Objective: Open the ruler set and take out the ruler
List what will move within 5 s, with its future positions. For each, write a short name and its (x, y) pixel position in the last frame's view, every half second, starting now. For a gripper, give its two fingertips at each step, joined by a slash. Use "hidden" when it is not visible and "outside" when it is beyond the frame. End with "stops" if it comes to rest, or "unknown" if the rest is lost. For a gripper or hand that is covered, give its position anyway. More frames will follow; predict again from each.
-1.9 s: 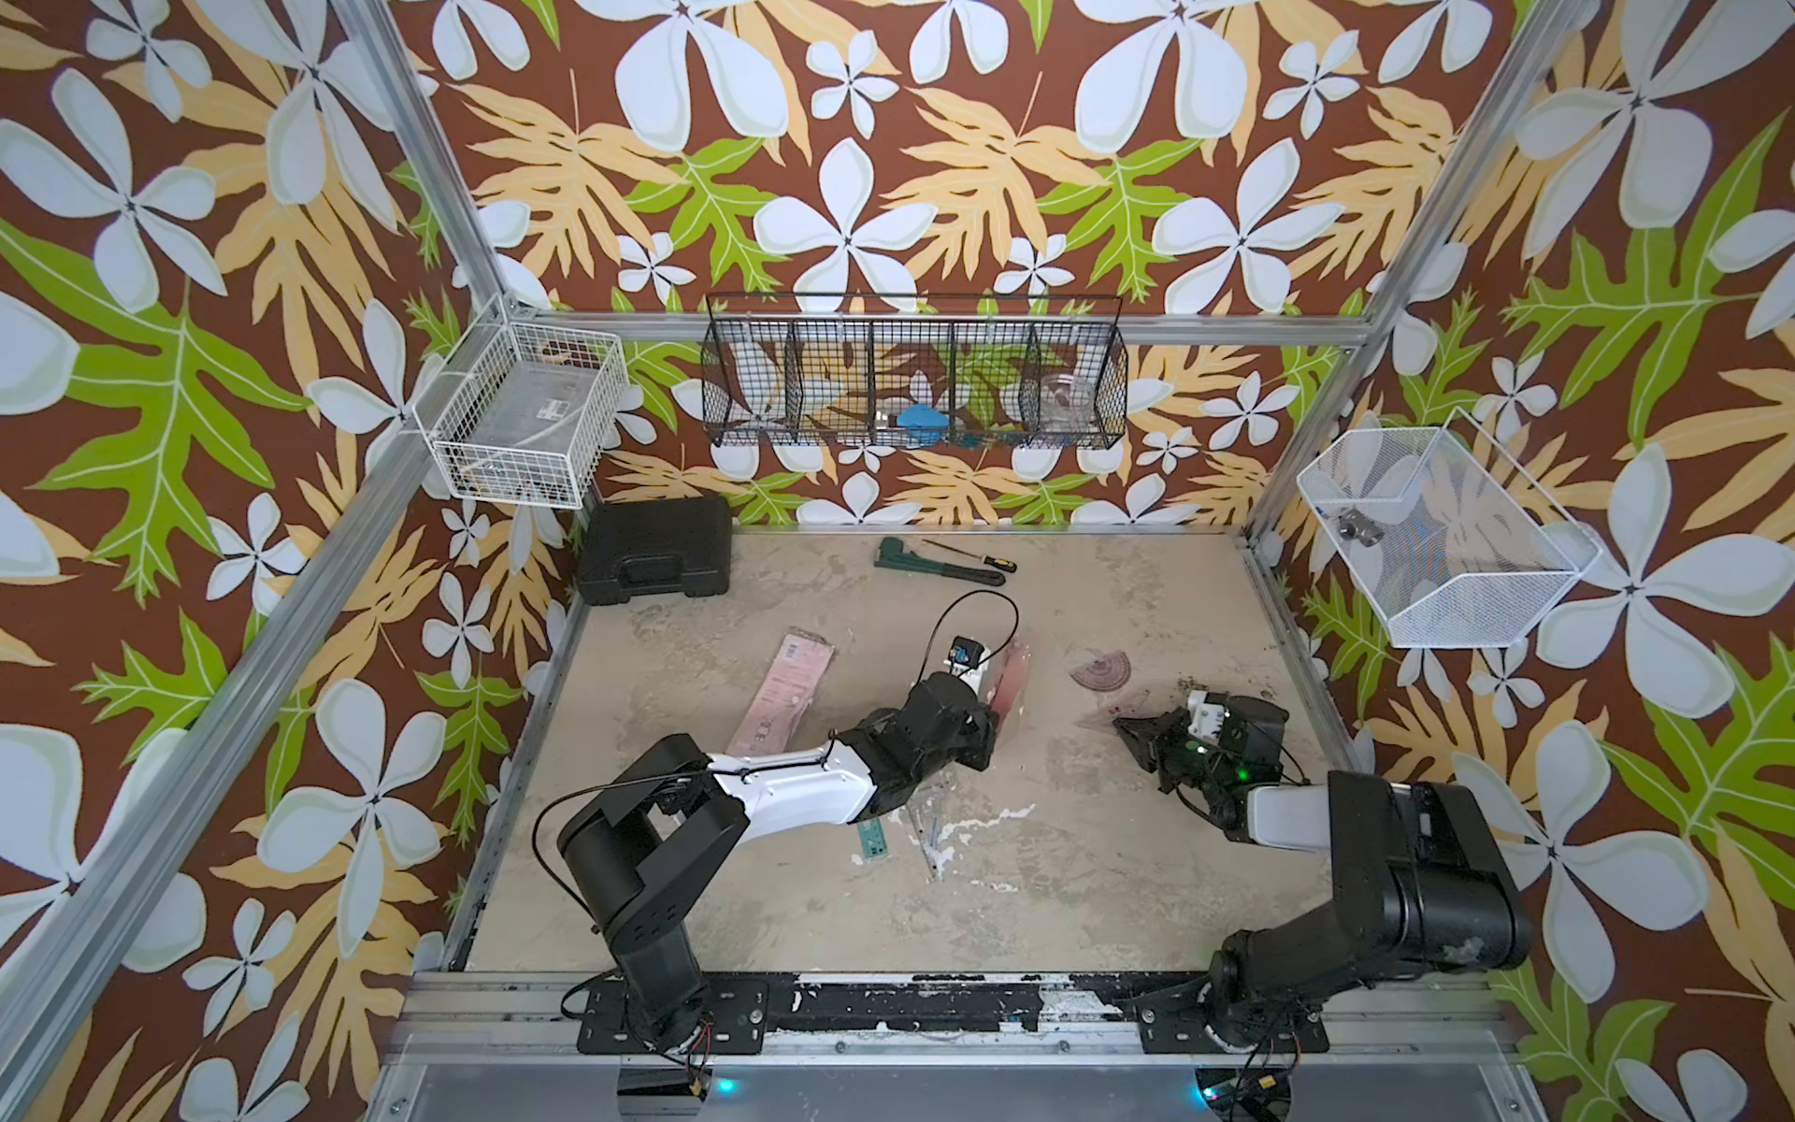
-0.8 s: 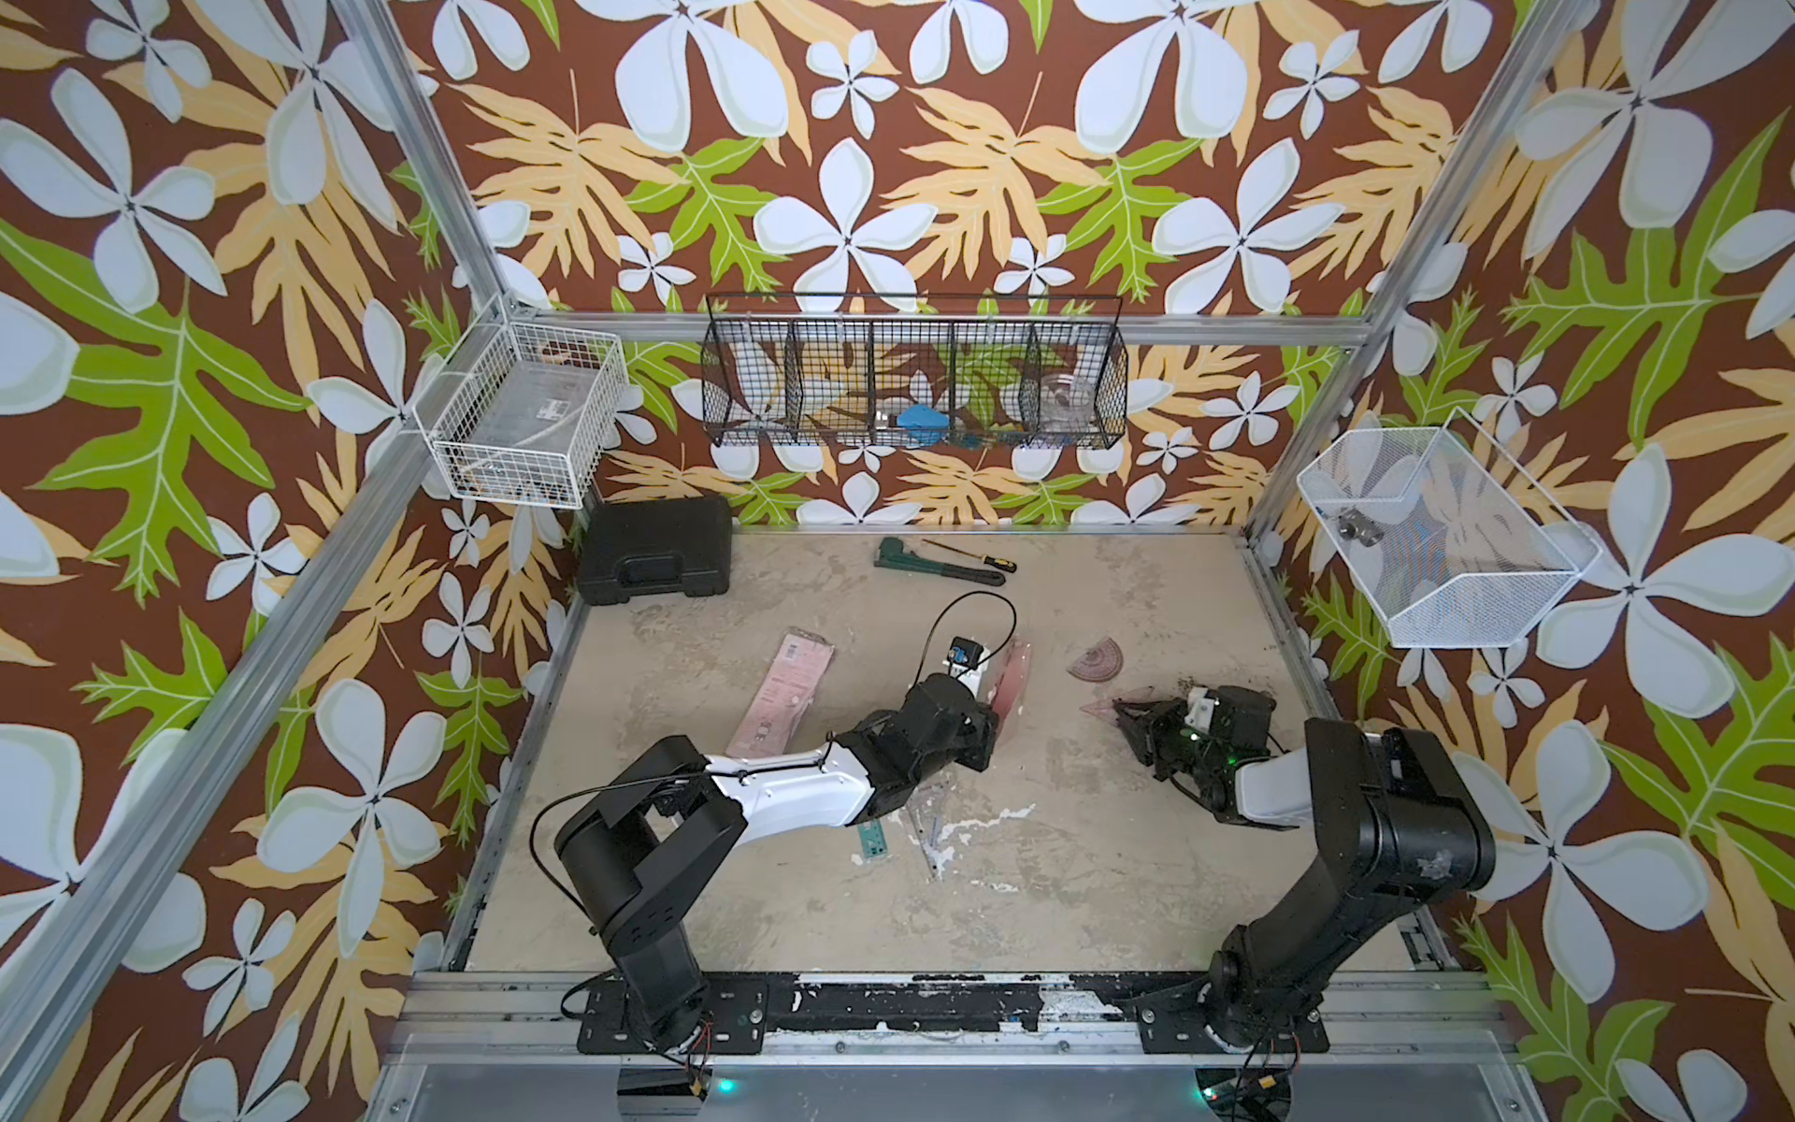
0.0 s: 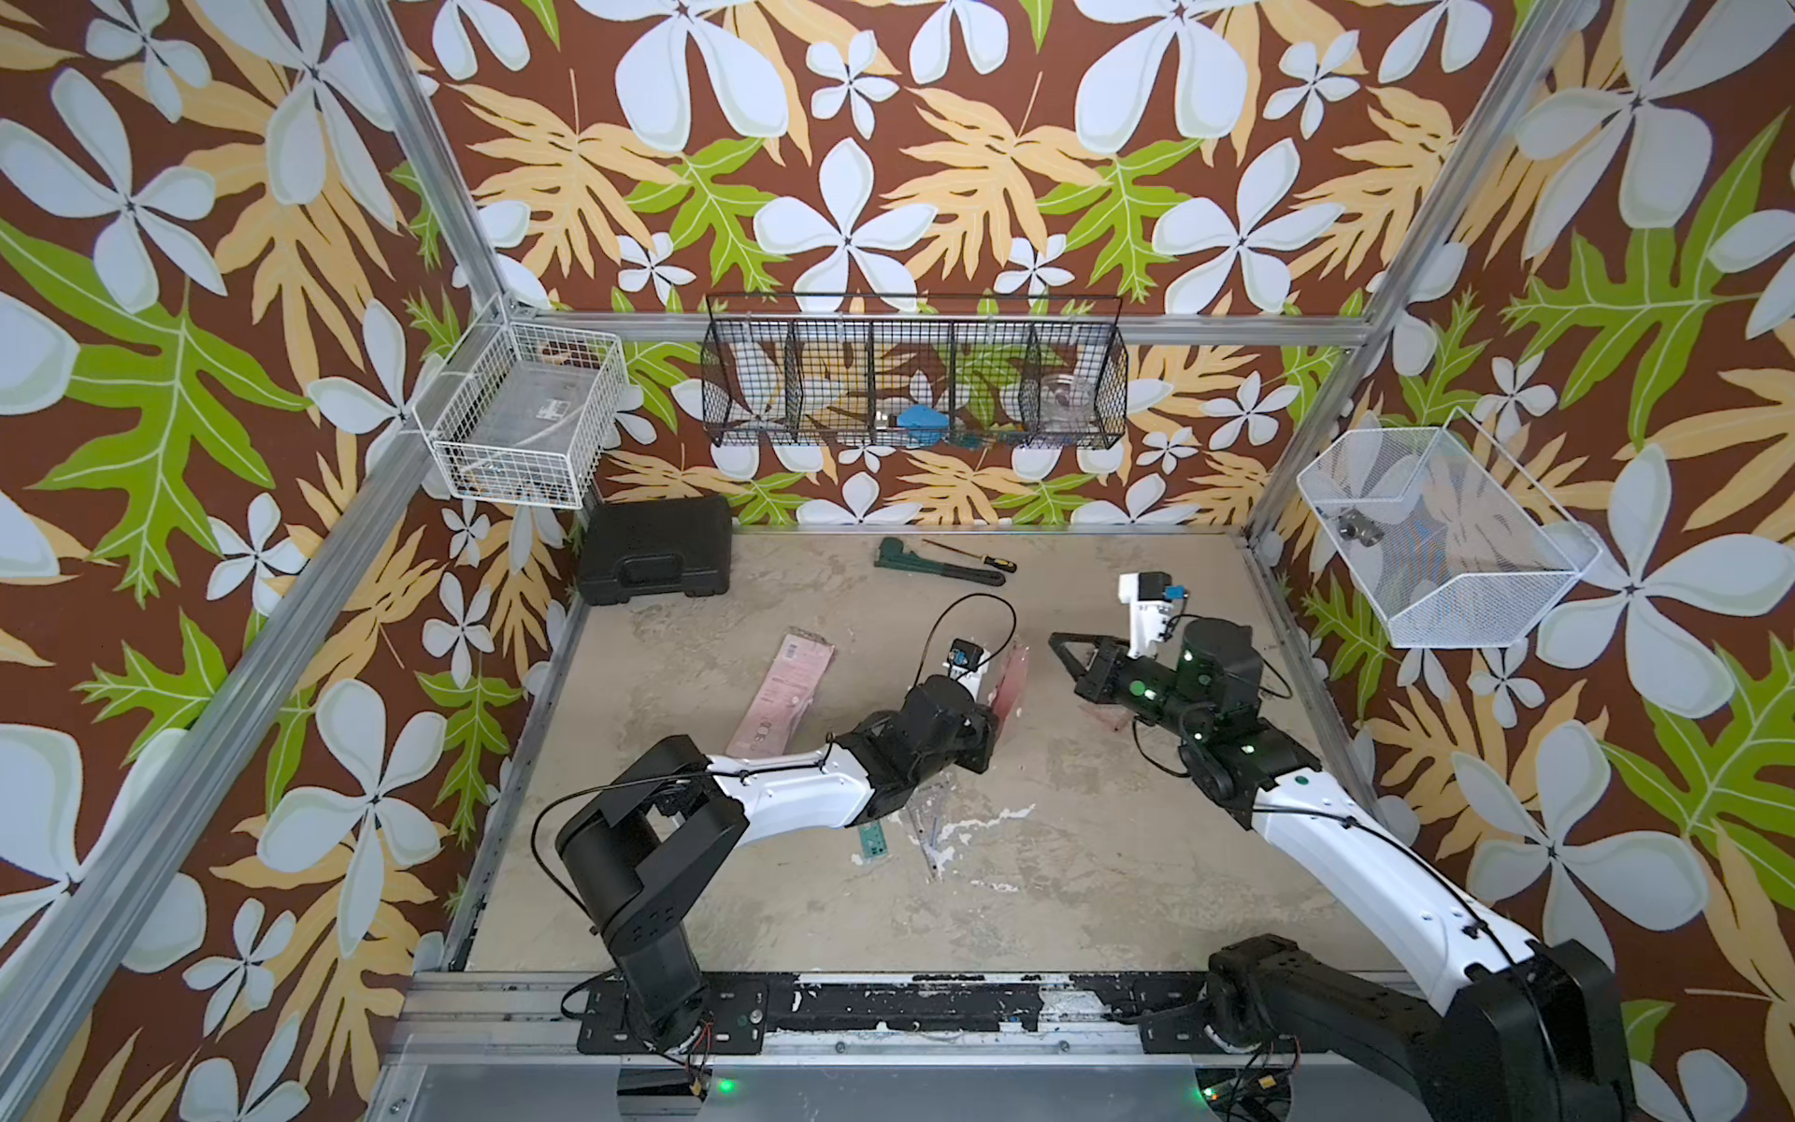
pink ruler set pouch: (1004, 684) (1007, 679) (1000, 671) (996, 668) (996, 665) (999, 662) (993, 665) (993, 665) (997, 668) (979, 668) (944, 668)
translucent pink triangle: hidden hidden hidden hidden (1001, 726) (999, 715) (970, 785) (945, 836) stops
robot's left gripper: (989, 712)/(990, 713) (984, 711)/(985, 712) (982, 704)/(983, 705) (986, 702)/(987, 703) (992, 706)/(993, 706) (983, 702)/(984, 702) (977, 700)/(979, 700) (981, 701)/(982, 702) (980, 702)/(981, 702) (966, 692)/(968, 693) (927, 691)/(928, 691)
robot's right gripper: (1052, 638)/(1053, 639) (998, 694)/(999, 694) (993, 701)/(1002, 701) (976, 700)/(989, 700) (976, 680)/(980, 681) (986, 681)/(987, 681) (987, 698)/(993, 698) (989, 697)/(990, 697) (999, 697)/(1017, 694) (999, 777)/(1016, 772) (965, 805)/(991, 792)

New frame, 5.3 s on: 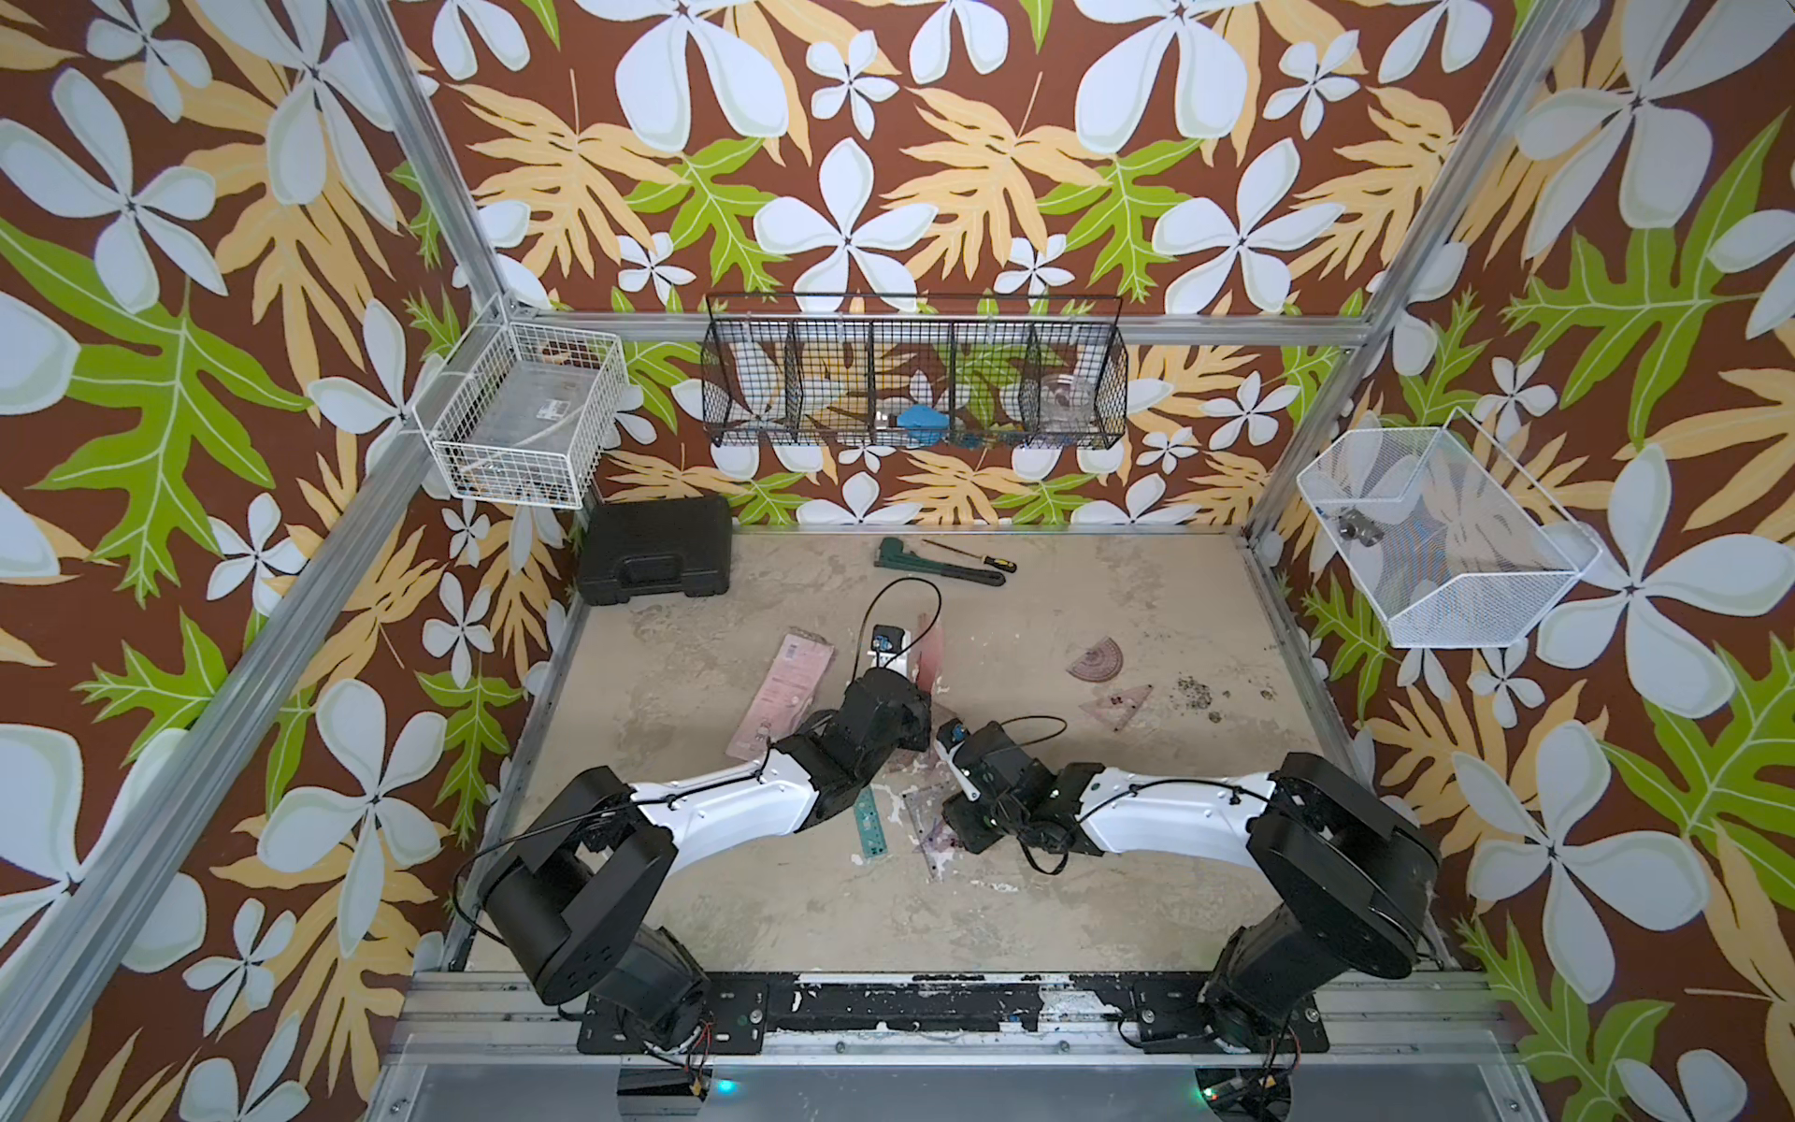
pink ruler set pouch: (923, 668) (918, 672) (917, 673) (917, 673) (917, 673) (918, 673) (922, 672) (926, 669) (933, 669) (956, 676) (975, 678)
translucent pink triangle: (945, 836) (945, 836) (945, 836) (969, 824) (1028, 793) (1064, 776) (1068, 778) (1085, 774) (1111, 774) stops
robot's left gripper: (914, 688)/(915, 688) (909, 692)/(910, 692) (910, 692)/(911, 693) (909, 693)/(910, 693) (908, 693)/(909, 693) (911, 691)/(912, 691) (916, 691)/(917, 691) (918, 689)/(919, 689) (923, 687)/(924, 687) (952, 700)/(953, 701) (972, 707)/(973, 707)
robot's right gripper: (947, 818)/(975, 800) (961, 832)/(991, 813) (957, 830)/(995, 803) (986, 796)/(1031, 780) (1072, 776)/(1119, 769) (1092, 763)/(1138, 764) (1063, 774)/(1108, 772) (1096, 762)/(1143, 766) (1128, 743)/(1172, 756) (1013, 683)/(1014, 683) (975, 667)/(976, 667)

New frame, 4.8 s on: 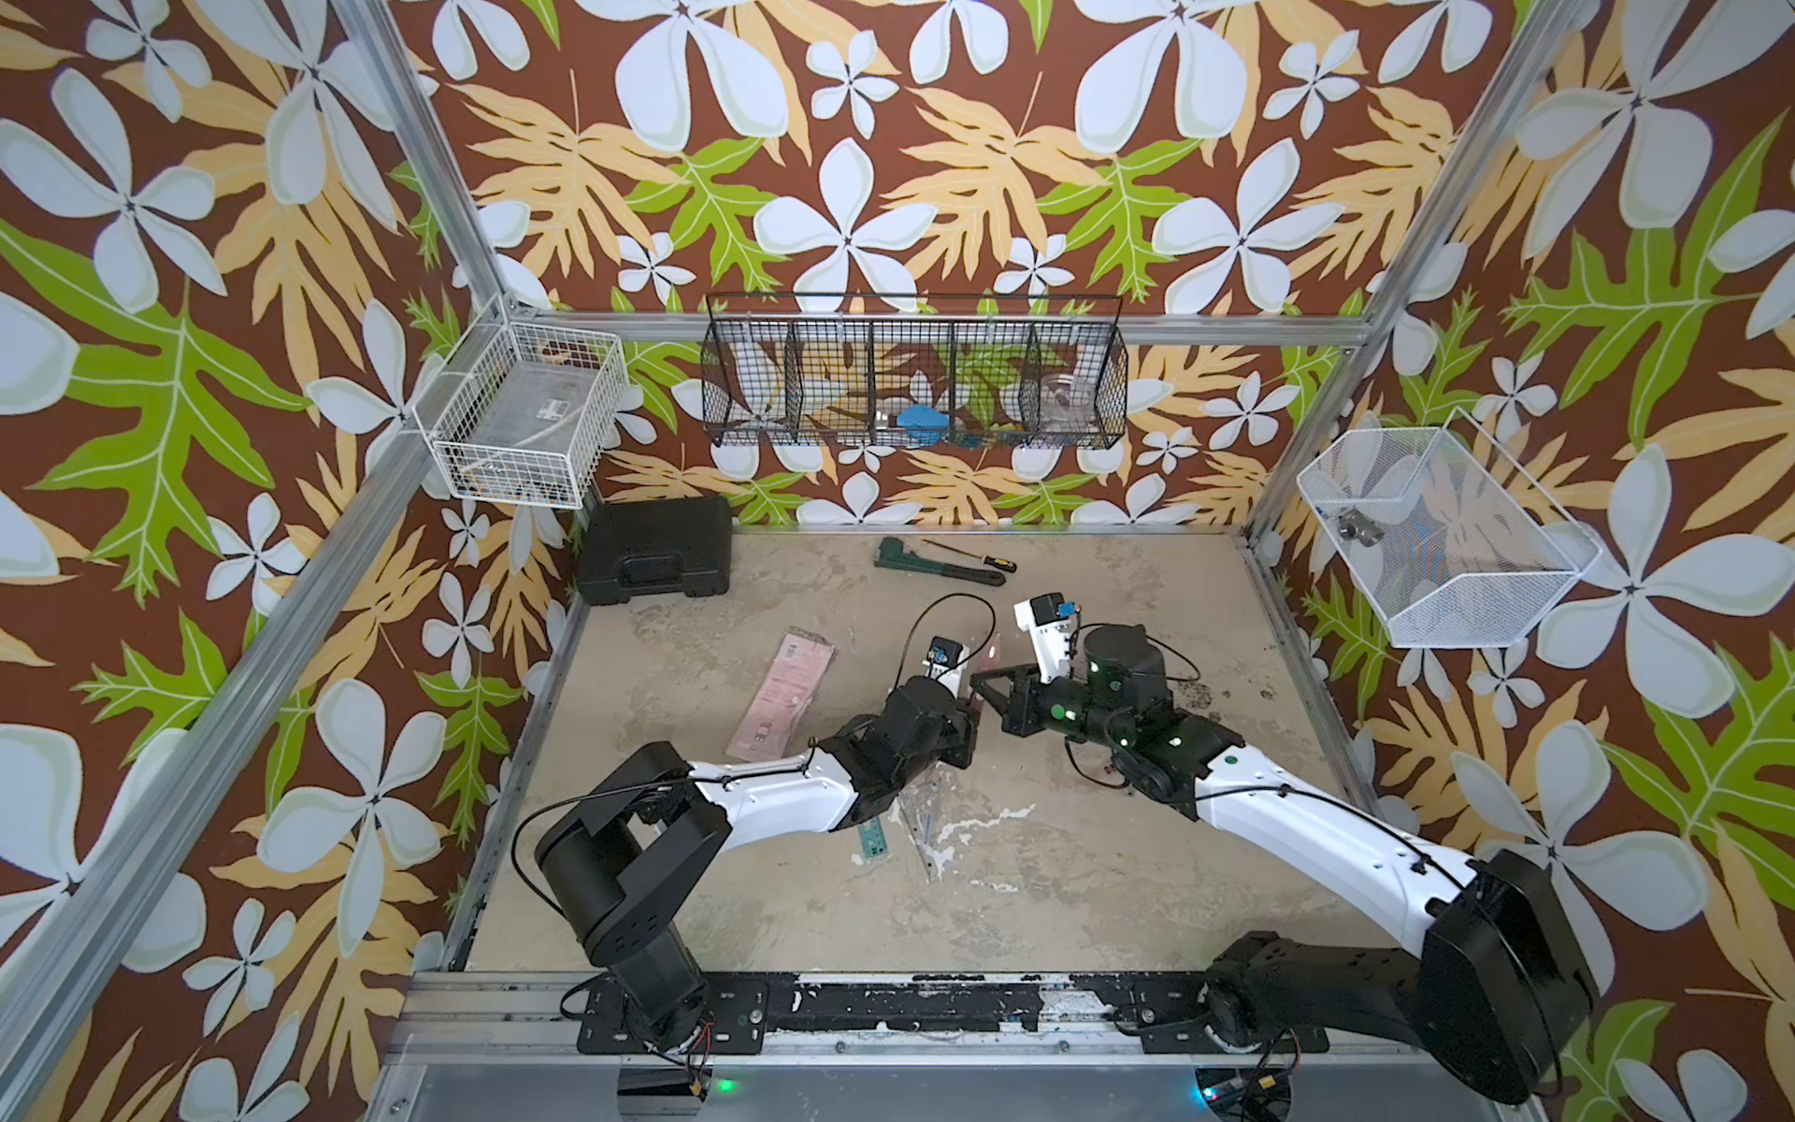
robot's left gripper: (968, 705)/(970, 705) (971, 707)/(972, 707) (963, 705)/(964, 705) (963, 705)/(965, 705) (963, 707)/(964, 708) (981, 714)/(982, 715) (989, 728)/(990, 730) (1000, 734)/(1001, 735) (989, 726)/(990, 726) (973, 705)/(975, 706) (978, 691)/(979, 692)

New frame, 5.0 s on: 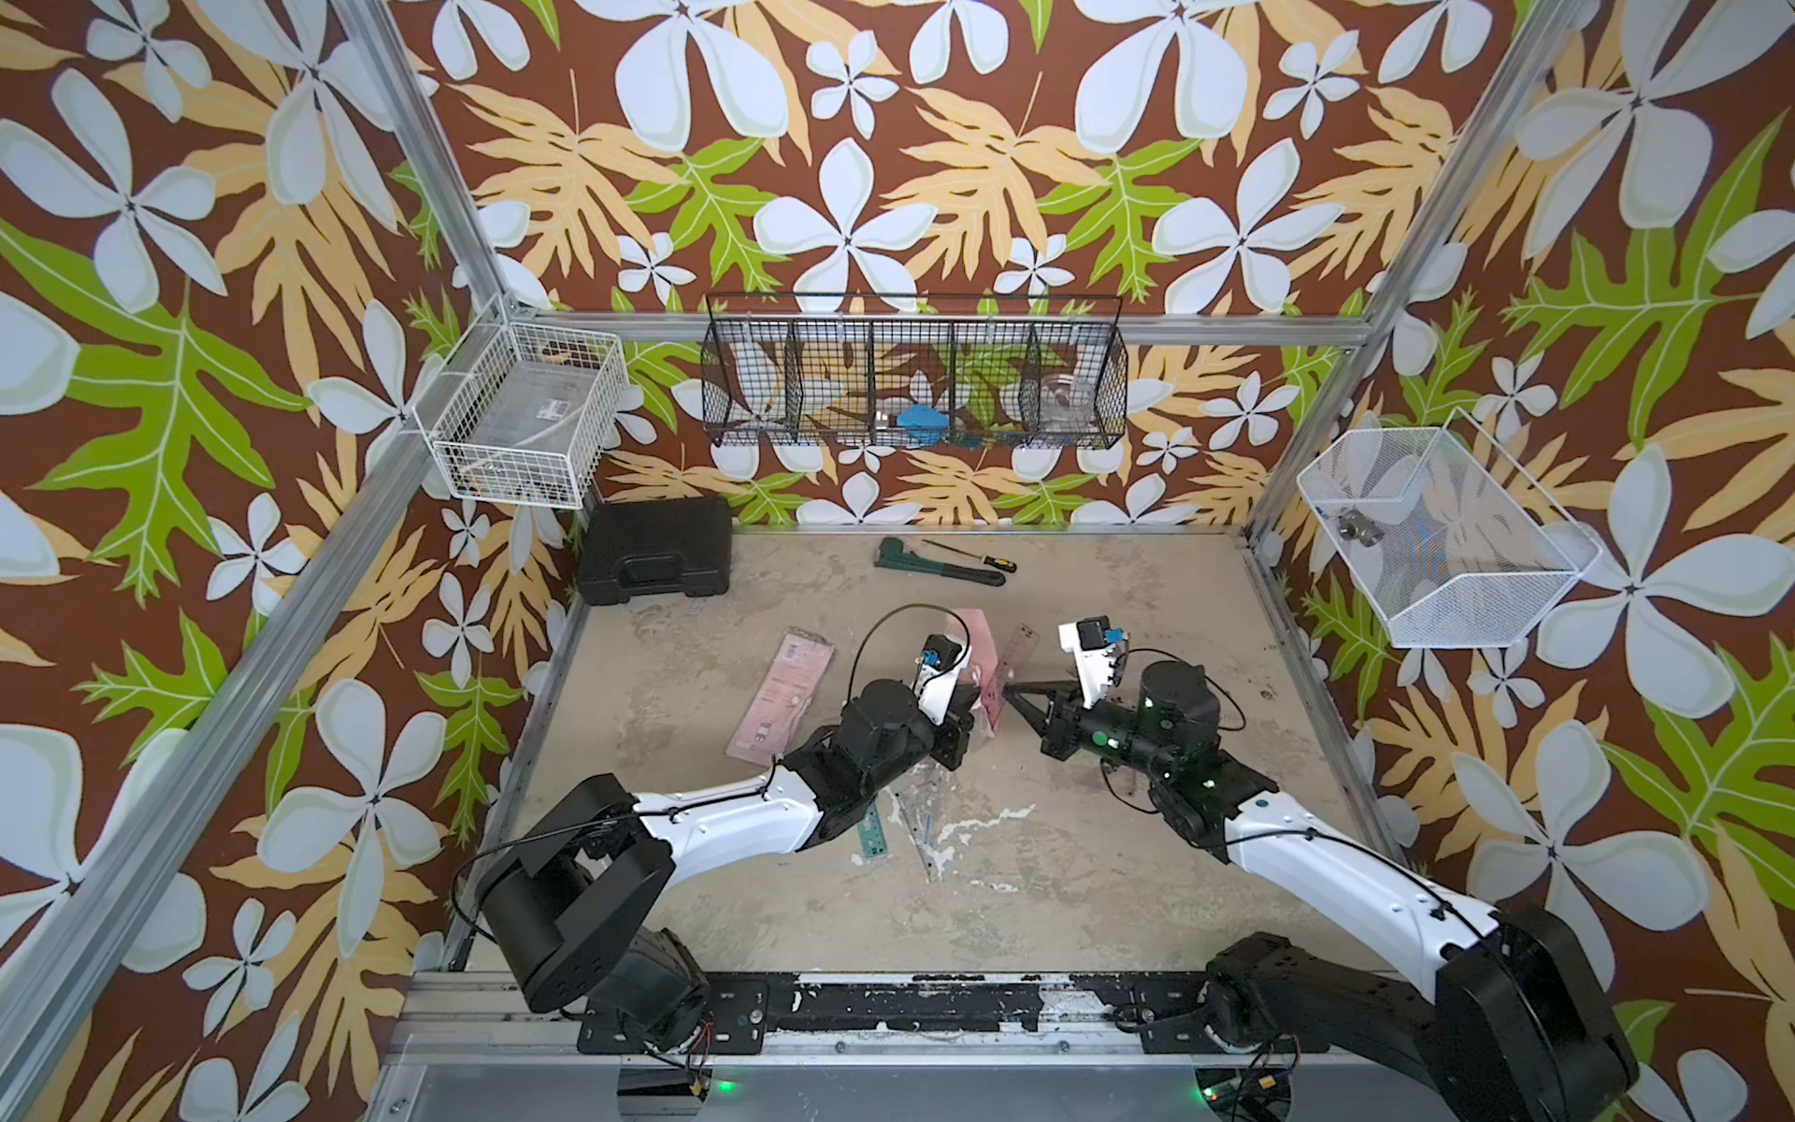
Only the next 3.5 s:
pink ruler set pouch: (979, 659) (1021, 673) (1021, 666) (1023, 661) (1008, 656) stops
pink straight ruler: (990, 684) (1080, 600) (1066, 705) (1034, 742) stops
robot's left gripper: (978, 691)/(979, 692) (1003, 691)/(1004, 692) (1018, 656)/(1019, 656) (1010, 662)/(1012, 663) (962, 599)/(994, 610) (701, 665)/(769, 654) (652, 715)/(725, 696) (645, 691)/(716, 672)
robot's right gripper: (1003, 691)/(1004, 690) (1076, 622)/(1077, 622) (1084, 703)/(1084, 704) (1043, 737)/(1044, 738) (1043, 711)/(1066, 722) (1122, 656)/(1177, 674) (1175, 687)/(1237, 701) (1172, 672)/(1247, 687)

